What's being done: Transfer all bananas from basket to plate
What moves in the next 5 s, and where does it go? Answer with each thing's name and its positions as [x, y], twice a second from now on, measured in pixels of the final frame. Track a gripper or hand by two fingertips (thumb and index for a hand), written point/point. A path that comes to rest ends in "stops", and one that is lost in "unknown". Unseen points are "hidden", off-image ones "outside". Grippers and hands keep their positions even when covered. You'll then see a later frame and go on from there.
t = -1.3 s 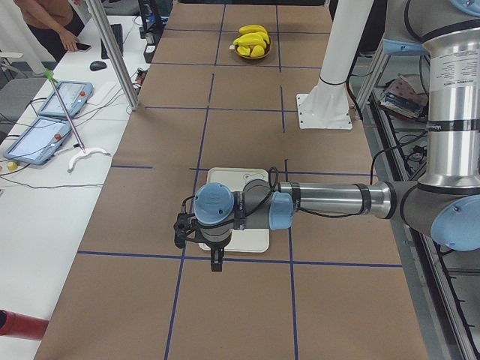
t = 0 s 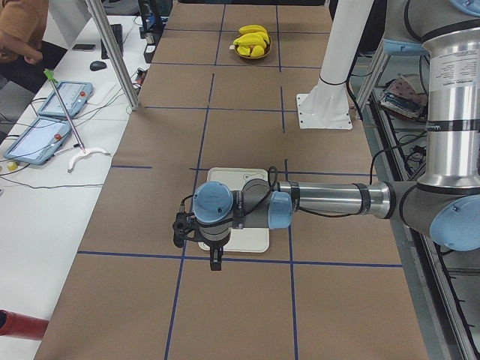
hand on the left: [41, 57]/[37, 62] [68, 50]/[70, 51] [90, 56]/[96, 56] [99, 63]/[106, 64] stops
robot's right gripper: outside outside outside outside outside [250, 3]/outside [255, 11]/[255, 5] [256, 20]/[256, 14] [258, 25]/[258, 18] [260, 27]/[259, 20] [261, 29]/[260, 22]

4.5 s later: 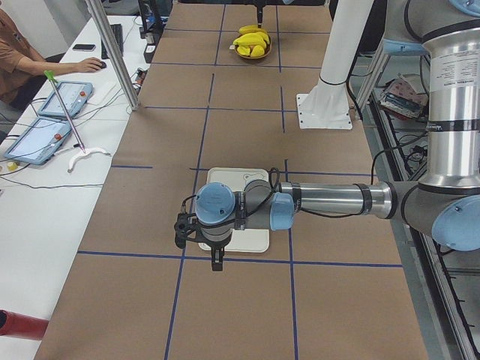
yellow banana: [253, 29] [252, 29] [252, 30] [252, 30] [251, 31] [250, 30] [249, 27] [248, 22] [247, 16] [243, 16] [233, 29]
hand on the right: outside [59, 50]/[64, 49] [68, 48]/[73, 47] [83, 45]/[88, 43] [97, 42]/[103, 39] stops
robot's left gripper: [218, 263]/[219, 234] [218, 263]/[219, 234] [218, 261]/[219, 233] [218, 261]/[219, 232] [218, 261]/[219, 232] [217, 260]/[219, 231] [216, 259]/[218, 230] [216, 256]/[217, 228] [216, 254]/[218, 225] [214, 251]/[216, 222] [201, 212]/[203, 185]
robot's right gripper: [260, 27]/[259, 20] [261, 29]/[260, 22] [262, 31]/[261, 24] [262, 32]/[261, 26] [262, 32]/[261, 27] [261, 32]/[261, 28] [260, 29]/[260, 26] [260, 23]/[260, 21] [261, 16]/[261, 14] [254, 16]/[253, 15] [243, 30]/[242, 29]

